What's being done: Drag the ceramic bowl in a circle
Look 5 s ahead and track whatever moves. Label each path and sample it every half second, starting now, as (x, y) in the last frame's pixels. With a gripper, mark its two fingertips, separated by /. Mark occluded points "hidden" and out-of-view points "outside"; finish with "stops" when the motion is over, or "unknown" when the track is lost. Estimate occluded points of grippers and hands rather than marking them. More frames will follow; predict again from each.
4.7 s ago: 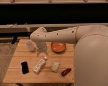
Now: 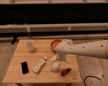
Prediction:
orange ceramic bowl: (58, 46) (58, 46) (58, 46) (58, 46) (58, 46) (58, 47) (58, 47) (59, 47) (57, 48) (56, 49) (57, 50)
robot's right gripper: (52, 61)/(67, 61) (51, 54)/(65, 53) (48, 48)/(60, 46) (46, 50)/(57, 46) (46, 53)/(56, 49) (48, 51)/(54, 49) (50, 50)/(51, 50) (51, 49)/(51, 49) (50, 50)/(50, 50) (49, 50)/(50, 50) (47, 53)/(48, 53)

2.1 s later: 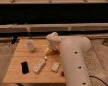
orange ceramic bowl: (58, 46) (58, 47) (59, 47) (59, 47) (57, 48) (56, 49) (57, 50) (58, 51) (58, 52) (58, 51) (56, 53)
robot's right gripper: (46, 53)/(56, 49) (48, 51)/(53, 50) (51, 50)/(51, 50) (51, 49)/(51, 49) (49, 50)/(50, 49) (49, 51)/(50, 51) (47, 53)/(48, 53) (50, 53)/(51, 53) (50, 53)/(50, 53) (50, 53)/(50, 53) (49, 55)/(49, 54)

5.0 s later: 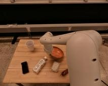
orange ceramic bowl: (56, 53) (57, 53) (58, 52) (58, 52) (58, 52) (57, 52) (58, 53) (59, 53) (57, 53) (57, 54) (54, 54)
robot's right gripper: (49, 55)/(49, 54) (49, 54)/(50, 53) (49, 53)/(50, 52) (51, 55)/(51, 54) (50, 54)/(51, 54) (49, 53)/(50, 53) (50, 55)/(51, 55) (51, 55)/(51, 54) (50, 55)/(50, 54) (50, 56)/(51, 56) (47, 56)/(47, 56)

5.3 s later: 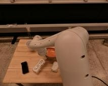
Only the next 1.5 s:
orange ceramic bowl: (52, 53) (48, 51) (48, 50) (48, 50)
robot's right gripper: (45, 57)/(45, 56) (42, 55)/(42, 55) (41, 53)/(41, 53) (41, 53)/(42, 53)

